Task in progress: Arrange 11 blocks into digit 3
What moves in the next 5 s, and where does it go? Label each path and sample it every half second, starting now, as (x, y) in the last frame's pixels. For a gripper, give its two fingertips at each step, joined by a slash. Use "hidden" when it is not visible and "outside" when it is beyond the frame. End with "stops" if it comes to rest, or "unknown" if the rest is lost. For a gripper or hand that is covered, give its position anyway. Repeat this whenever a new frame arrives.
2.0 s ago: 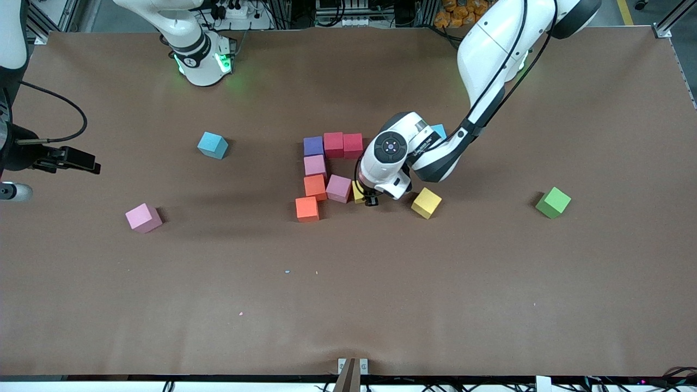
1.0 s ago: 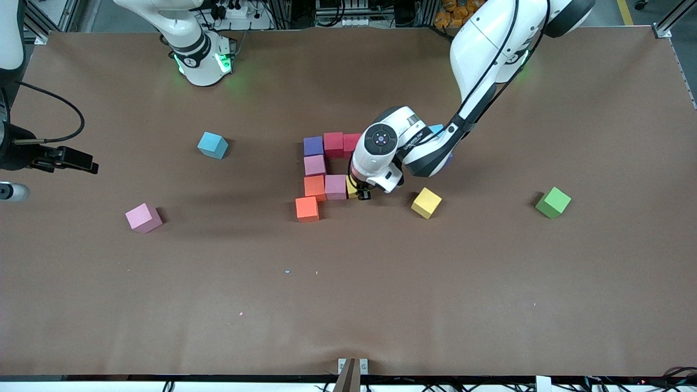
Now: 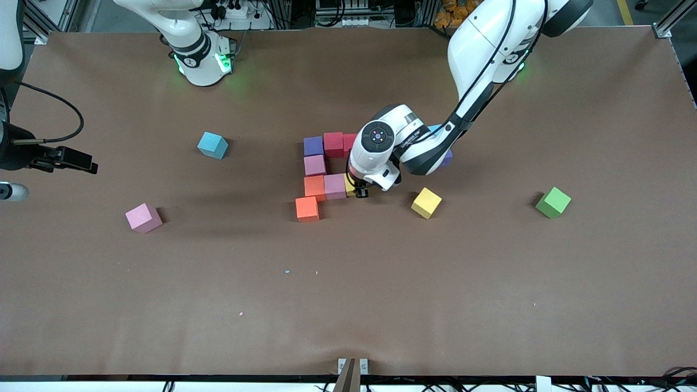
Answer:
robot's left gripper: (357, 191)/(354, 176) (356, 190)/(353, 175) (356, 190)/(354, 175) (356, 191)/(354, 174) (358, 195)/(354, 169) (358, 196)/(353, 170) (359, 195)/(354, 168) (367, 196)/(361, 168) (403, 223)/(398, 193) (419, 232)/(417, 202) (426, 238)/(424, 208)

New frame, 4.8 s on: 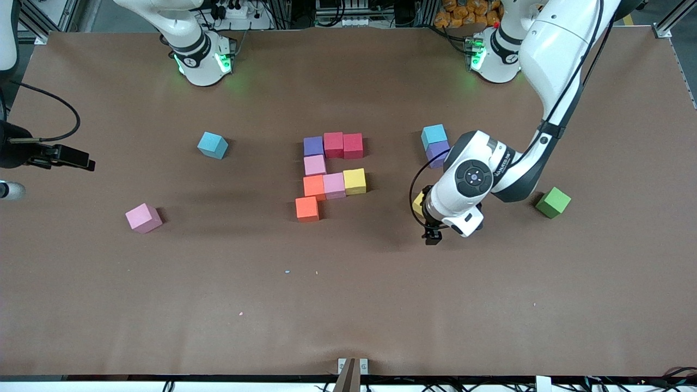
robot's left gripper: (425, 236)/(423, 206) (425, 239)/(422, 209) (408, 230)/(407, 200) (406, 226)/(405, 196) (409, 228)/(408, 198) (412, 231)/(411, 200) (412, 231)/(411, 200) (412, 231)/(411, 201) (424, 237)/(421, 206) (432, 231)/(423, 203) (433, 223)/(418, 198)
robot's right gripper: (53, 165)/(93, 166) (53, 165)/(93, 166) (53, 165)/(93, 166) (53, 165)/(93, 166) (53, 165)/(93, 167) (52, 165)/(91, 167) (48, 164)/(87, 167) (52, 166)/(91, 169) (55, 167)/(94, 170) (82, 174)/(118, 174) (121, 192)/(155, 186)

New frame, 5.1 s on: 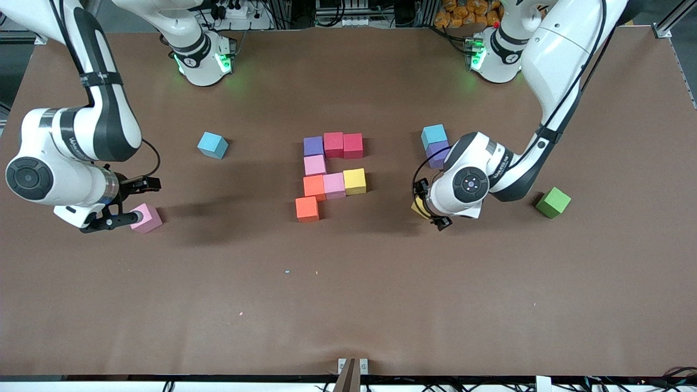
yellow block: (426, 203) (424, 203) (423, 203) (422, 203) (421, 204) (421, 204) (421, 203) (420, 205) (416, 206) (412, 208) (414, 213)
pink block: (144, 218) (144, 218) (144, 218) (144, 218) (145, 219) (145, 219) (145, 219) (146, 219) (154, 215) (174, 205) (202, 199)
robot's left gripper: (433, 220)/(417, 195) (434, 209)/(418, 186) (434, 208)/(420, 186) (432, 205)/(422, 190) (431, 207)/(422, 192) (432, 207)/(424, 192) (432, 205)/(424, 191) (431, 207)/(424, 192) (425, 210)/(419, 194) (422, 213)/(417, 197) (425, 218)/(420, 200)
robot's right gripper: (122, 195)/(155, 187) (127, 203)/(158, 193) (127, 208)/(155, 196) (123, 214)/(149, 200) (126, 222)/(152, 206) (126, 226)/(150, 209) (126, 229)/(151, 211) (131, 229)/(154, 213) (137, 223)/(152, 213) (164, 210)/(180, 204) (189, 201)/(205, 200)

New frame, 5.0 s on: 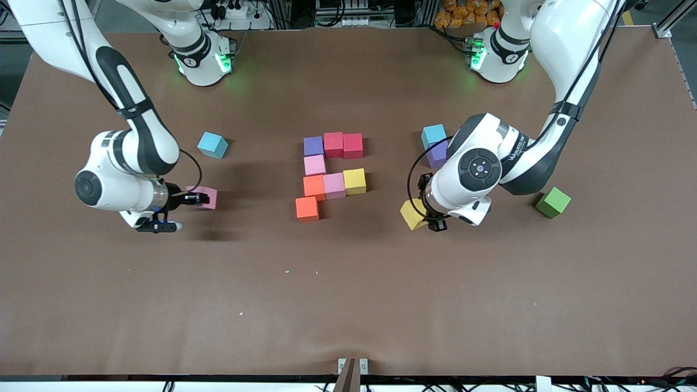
pink block: (204, 198) (246, 196) (259, 196) (264, 202) (270, 208) (268, 215) (268, 223) (268, 224) (271, 223) (276, 219) (284, 217)
robot's right gripper: (191, 200)/(207, 200) (234, 198)/(250, 198) (248, 198)/(264, 197) (253, 205)/(270, 202) (259, 211)/(276, 208) (257, 216)/(274, 214) (255, 225)/(273, 222) (256, 226)/(274, 223) (260, 225)/(277, 221) (265, 219)/(282, 216) (272, 217)/(290, 215)

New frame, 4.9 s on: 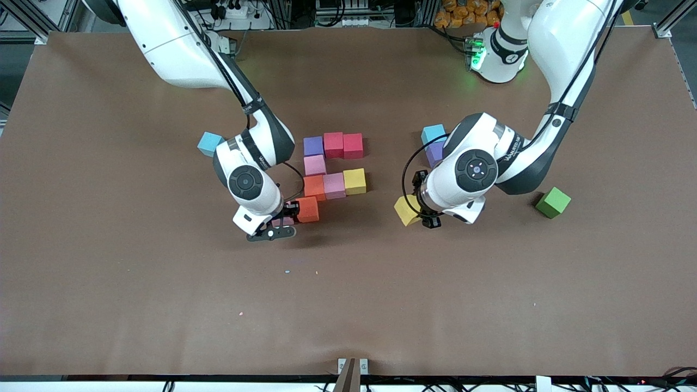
yellow block: (408, 210) (408, 210) (408, 210) (408, 210) (408, 210) (408, 210) (408, 210) (408, 210) (406, 210) (388, 214) (371, 224)
pink block: (283, 217) (290, 217) (290, 221) (288, 230) (309, 232) (317, 231) (314, 226) stops
robot's left gripper: (420, 215)/(415, 197) (420, 215)/(415, 197) (420, 215)/(415, 197) (420, 215)/(415, 197) (420, 215)/(414, 197) (419, 215)/(414, 197) (419, 215)/(414, 197) (419, 215)/(414, 197) (418, 215)/(413, 197) (397, 220)/(394, 202) (379, 237)/(381, 220)
robot's right gripper: (272, 217)/(289, 215) (279, 217)/(297, 215) (279, 220)/(297, 218) (276, 234)/(294, 231) (299, 238)/(317, 234) (306, 234)/(323, 231) (303, 229)/(321, 226) (299, 232)/(325, 226) (289, 242)/(320, 238) (223, 230)/(259, 229) (107, 199)/(148, 199)

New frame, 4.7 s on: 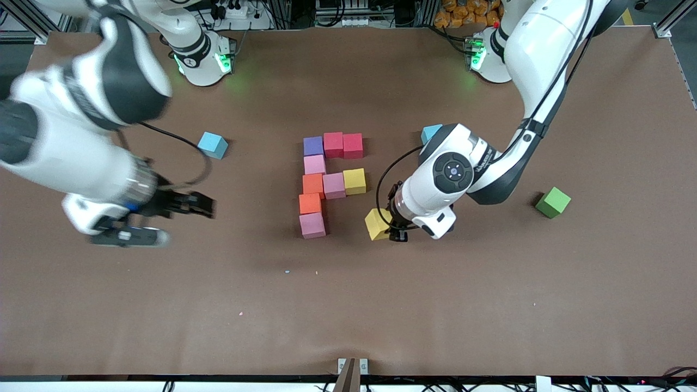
yellow block: (379, 224) (362, 223) (348, 224) (339, 230) (340, 230) (344, 219) (341, 218) (339, 220) stops
robot's left gripper: (388, 232)/(387, 214) (362, 233)/(366, 217) (354, 232)/(358, 217) (345, 239)/(347, 223) (349, 239)/(349, 223) (353, 224)/(356, 208) (346, 225)/(349, 209) (344, 229)/(347, 213) stops
robot's right gripper: (169, 213)/(208, 213) (67, 170)/(108, 173) (26, 137)/(69, 140) (37, 137)/(81, 137) (38, 142)/(84, 138) stops

